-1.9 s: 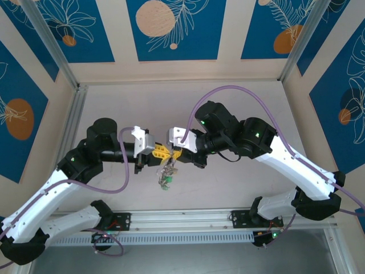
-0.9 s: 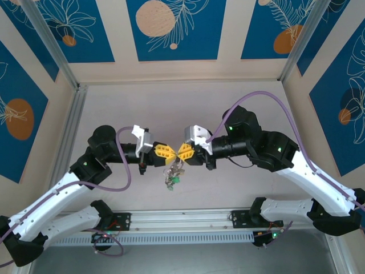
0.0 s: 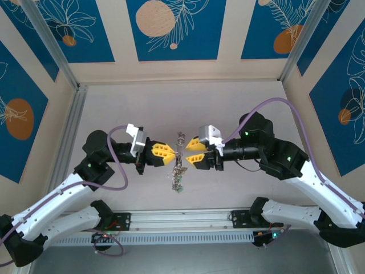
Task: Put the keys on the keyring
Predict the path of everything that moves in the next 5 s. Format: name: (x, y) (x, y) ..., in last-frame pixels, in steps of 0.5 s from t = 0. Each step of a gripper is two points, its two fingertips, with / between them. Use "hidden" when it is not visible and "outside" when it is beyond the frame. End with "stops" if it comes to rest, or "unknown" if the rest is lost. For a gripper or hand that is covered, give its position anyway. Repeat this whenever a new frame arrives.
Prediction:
robot's left gripper: (175, 155)/(175, 155) (174, 156)/(174, 156) (175, 155)/(175, 155) (167, 144)/(168, 153) (173, 143)/(174, 150) (174, 143)/(175, 149) (174, 149)/(175, 149) (176, 149)/(176, 149) (175, 152)/(175, 152) (174, 152)/(174, 152) (174, 156)/(174, 156)
robot's right gripper: (186, 159)/(186, 149) (180, 156)/(180, 147) (179, 153)/(179, 153) (183, 144)/(183, 144) (177, 145)/(177, 145) (176, 147)/(176, 147) (177, 151)/(177, 147) (179, 154)/(179, 148) (181, 153)/(182, 148) (181, 155)/(181, 151) (186, 163)/(184, 151)

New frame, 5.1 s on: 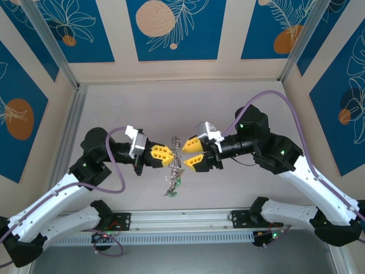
large metal keyring with tagged keys: (175, 164) (175, 166) (171, 166) (172, 165) (173, 167) (173, 170) (173, 168) (172, 163) (170, 163) (167, 166) (166, 169)
robot's left gripper: (174, 157)/(173, 157) (173, 158)/(173, 158) (173, 157)/(173, 158) (172, 158)/(172, 158) (172, 163)/(172, 163) (173, 162)/(173, 163) (172, 158)/(172, 161) (169, 155)/(168, 160) (169, 155)/(169, 159) (170, 154)/(170, 160) (166, 153)/(166, 160)
robot's right gripper: (184, 162)/(183, 151) (180, 157)/(180, 157) (175, 156)/(175, 156) (179, 157)/(178, 155) (184, 168)/(183, 156) (176, 166)/(174, 156) (176, 158)/(176, 158) (174, 153)/(174, 153) (174, 155)/(174, 155) (174, 158)/(174, 158) (173, 160)/(173, 160)

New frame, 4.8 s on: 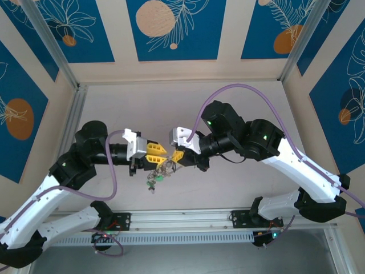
large metal keyring with tagged keys: (165, 168) (168, 170) (171, 169) (173, 165) (176, 164) (176, 163) (181, 160) (183, 158) (180, 159) stops
key with black tag: (174, 166) (174, 166) (174, 165) (174, 163) (175, 159) (175, 157) (181, 150) (187, 144) stops
robot's left gripper: (167, 153)/(167, 159) (169, 154)/(169, 160) (168, 160)/(168, 160) (170, 159)/(170, 159) (172, 155)/(172, 155) (170, 158)/(170, 158) (178, 153)/(178, 153) (187, 146)/(187, 146) (175, 132)/(190, 144) (124, 133)/(145, 136) (108, 130)/(128, 131)
robot's right gripper: (174, 159)/(174, 159) (173, 160)/(173, 160) (173, 162)/(173, 160) (176, 163)/(176, 157) (191, 163)/(194, 148) (194, 157)/(203, 142) (201, 149)/(215, 137) (208, 140)/(227, 130) (229, 133)/(250, 129) (235, 137)/(255, 138) (231, 133)/(250, 133)

